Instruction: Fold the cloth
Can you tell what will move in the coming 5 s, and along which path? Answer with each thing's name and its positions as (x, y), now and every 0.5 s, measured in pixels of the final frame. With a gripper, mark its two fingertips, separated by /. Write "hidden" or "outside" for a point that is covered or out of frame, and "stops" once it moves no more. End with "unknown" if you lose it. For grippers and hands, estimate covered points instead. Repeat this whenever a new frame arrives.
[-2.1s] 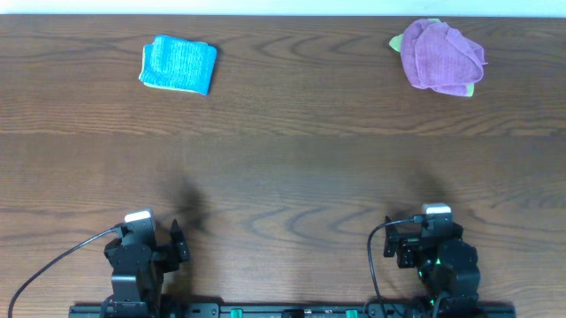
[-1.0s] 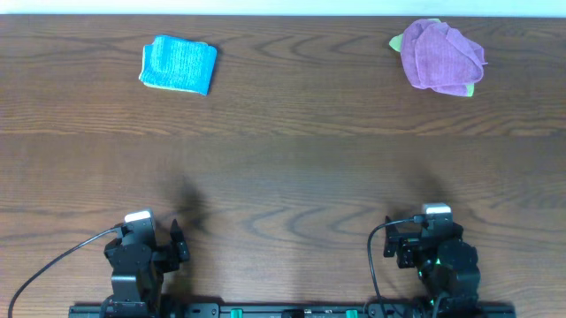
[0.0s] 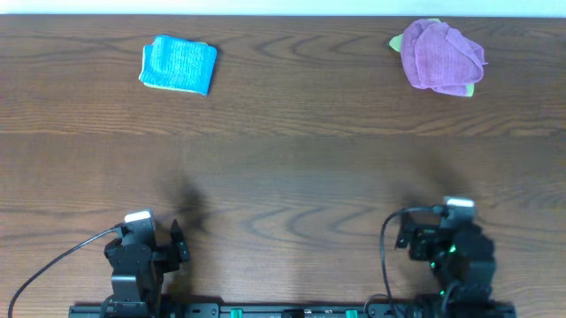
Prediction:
purple cloth: (441, 58) (441, 58) (441, 58) (441, 58) (441, 58) (441, 58) (441, 58) (441, 56) (441, 55) (416, 82) (381, 139)
robot's right gripper: (406, 209)/(454, 215) (434, 149)/(484, 161) (462, 84)/(509, 100) (468, 53)/(513, 67) (455, 49)/(495, 62) (445, 57)/(475, 67) (444, 57)/(470, 66) (453, 62)/(453, 62) (454, 40)/(454, 40) (420, 55)/(420, 55) (395, 118)/(395, 118)

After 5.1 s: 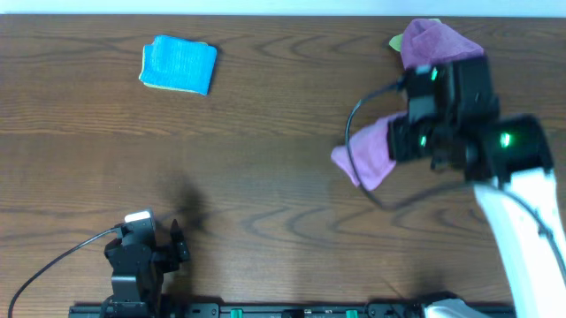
purple cloth: (374, 150) (303, 210) (267, 196) (284, 140) (284, 140) (284, 140) (284, 140) (284, 140) (284, 140) (280, 139) (273, 127)
robot's left gripper: (130, 231)/(175, 223) (130, 231)/(175, 223) (130, 231)/(175, 223) (130, 231)/(175, 223) (130, 231)/(175, 223) (131, 230)/(175, 222) (155, 224)/(198, 224) (161, 224)/(203, 225) stops
robot's right gripper: (389, 136)/(389, 136) (316, 193)/(316, 193) (287, 158)/(287, 158) (331, 97)/(375, 92) (298, 116)/(329, 113) (294, 119)/(319, 123) (290, 117)/(312, 124) (290, 118)/(308, 125) (298, 119)/(298, 119) (275, 100)/(275, 100) (242, 84)/(242, 84)

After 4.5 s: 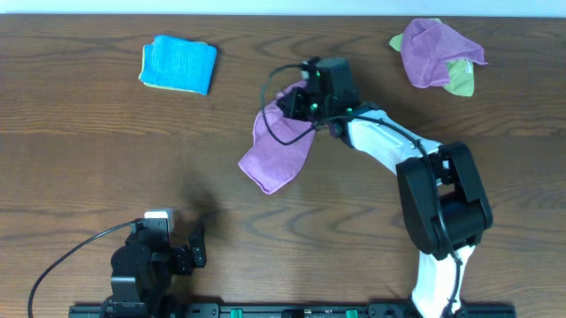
purple cloth: (280, 139) (273, 127) (266, 115) (260, 107) (255, 105) (247, 108) (241, 110) stops
robot's left gripper: (161, 224)/(203, 225) (161, 224)/(203, 225) (161, 223)/(203, 225) (163, 222)/(205, 224) (163, 222)/(204, 221) (166, 226)/(202, 217) (168, 222)/(201, 210) (175, 223)/(205, 211) stops
robot's right gripper: (275, 100)/(275, 100) (242, 84)/(242, 84) (229, 75)/(229, 75) (242, 44)/(242, 44) (222, 56)/(222, 56) (204, 86)/(232, 76) (255, 117)/(283, 103) (267, 153)/(285, 138) (257, 158)/(274, 143) (256, 157)/(271, 145) (255, 159)/(269, 148)

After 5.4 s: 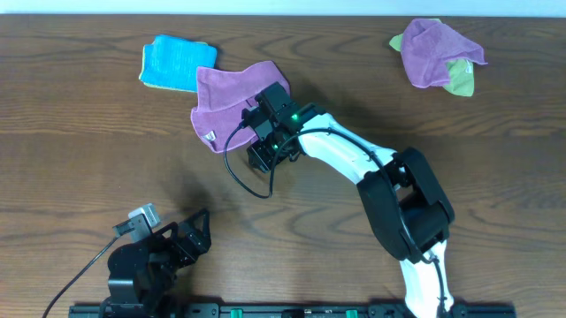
purple cloth: (241, 110) (244, 112) (250, 119) (256, 126) (257, 127) (258, 129) (263, 129) (269, 130) (274, 126) (276, 98) (285, 54)
robot's left gripper: (177, 223)/(207, 212) (179, 224)/(208, 212) (189, 229)/(209, 210) (205, 222)/(220, 197) (213, 200)/(227, 174) (218, 183)/(233, 157) (227, 168)/(228, 167) (236, 179)/(236, 178) (232, 151)/(232, 151) (236, 92)/(237, 92) (239, 35)/(239, 35)
robot's right gripper: (251, 164)/(265, 154) (260, 159)/(264, 157) (290, 171)/(290, 171) (315, 173)/(315, 173) (315, 175)/(315, 175) (314, 177)/(314, 177) (314, 176)/(314, 176) (343, 157)/(343, 157) (335, 134)/(335, 134) (336, 64)/(336, 64) (353, 22)/(353, 22)

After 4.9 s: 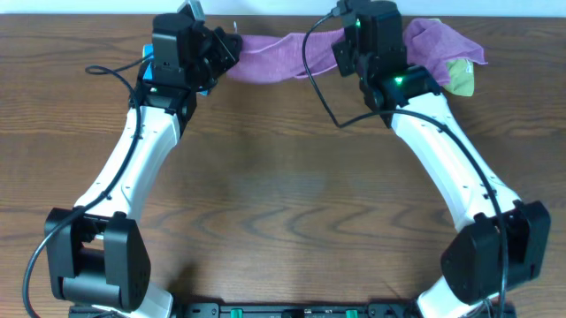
purple cloth: (285, 57) (284, 43) (282, 38) (282, 33) (281, 38) (280, 42) (285, 63) (292, 89) (290, 112) (285, 132) (284, 153)
robot's left gripper: (239, 38)/(239, 38) (228, 25)/(229, 25) (228, 17)/(228, 16) (228, 8)/(229, 8) (229, 19)/(230, 18) (229, 23)/(230, 22) (239, 61)/(240, 60) (240, 93)/(241, 92) (240, 126)/(241, 126) (248, 175)/(249, 175) (246, 205)/(247, 205)
robot's right gripper: (353, 29)/(353, 29) (354, 7)/(354, 7) (357, 6)/(357, 6) outside (358, 3)/(358, 3) outside (355, 51)/(355, 51) (362, 89)/(362, 89) (356, 121)/(356, 121) (352, 161)/(352, 161) (350, 193)/(350, 193)

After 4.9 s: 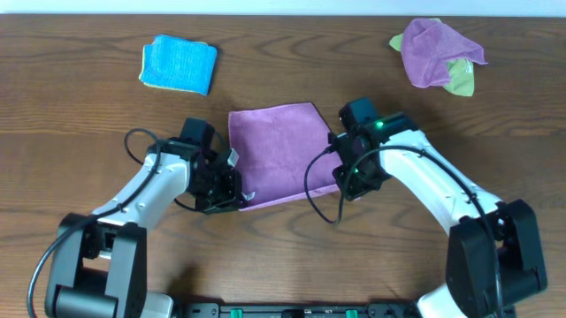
purple cloth: (285, 155) (283, 145) (283, 136) (283, 130) (281, 123) (277, 118) (273, 117) stops
robot's left gripper: (246, 206)/(247, 206) (246, 188)/(246, 188) (243, 147)/(244, 147) (234, 123)/(235, 123) (232, 115)/(233, 115) (229, 113)/(230, 112) (221, 109)/(223, 108) (207, 105)/(230, 89) (215, 108)/(236, 94) (219, 115)/(233, 107) (232, 113)/(233, 112)
robot's right gripper: (350, 192)/(350, 192) (346, 162)/(346, 162) (340, 125)/(340, 125) (334, 111)/(334, 111) (331, 103)/(331, 103) (326, 94)/(326, 94) (320, 90)/(323, 89) (310, 93)/(335, 83) (315, 100)/(345, 93) (317, 103)/(351, 112) (309, 109)/(339, 122)

